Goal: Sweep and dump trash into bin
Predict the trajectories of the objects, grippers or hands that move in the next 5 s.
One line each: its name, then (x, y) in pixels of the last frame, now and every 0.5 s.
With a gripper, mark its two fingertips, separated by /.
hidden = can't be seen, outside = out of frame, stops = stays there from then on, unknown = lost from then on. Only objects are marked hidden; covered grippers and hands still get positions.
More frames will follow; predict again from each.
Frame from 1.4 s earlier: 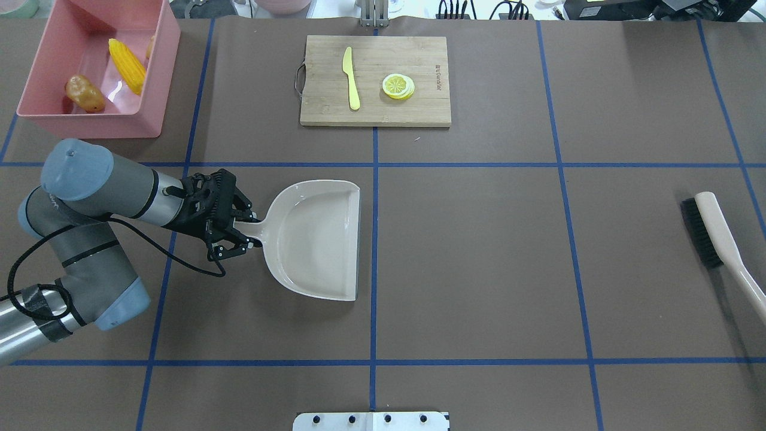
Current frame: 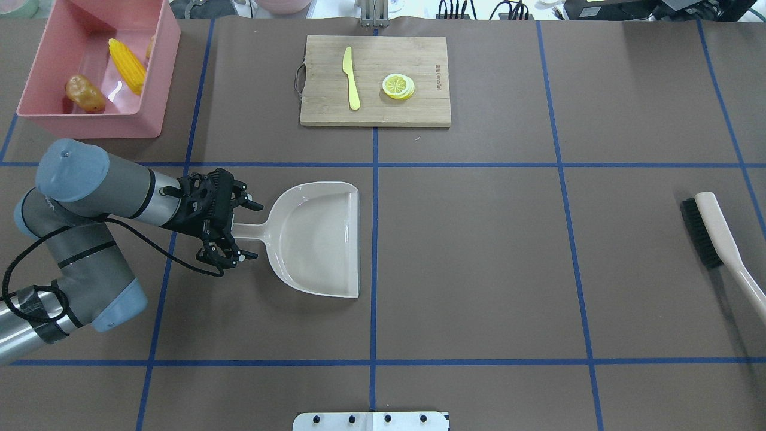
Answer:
robot's left gripper: (260, 211)/(254, 255) (240, 197)/(235, 244) (210, 140)/(216, 187) (159, 86)/(180, 133) (87, 85)/(118, 123) outside/(7, 115) outside outside outside outside outside

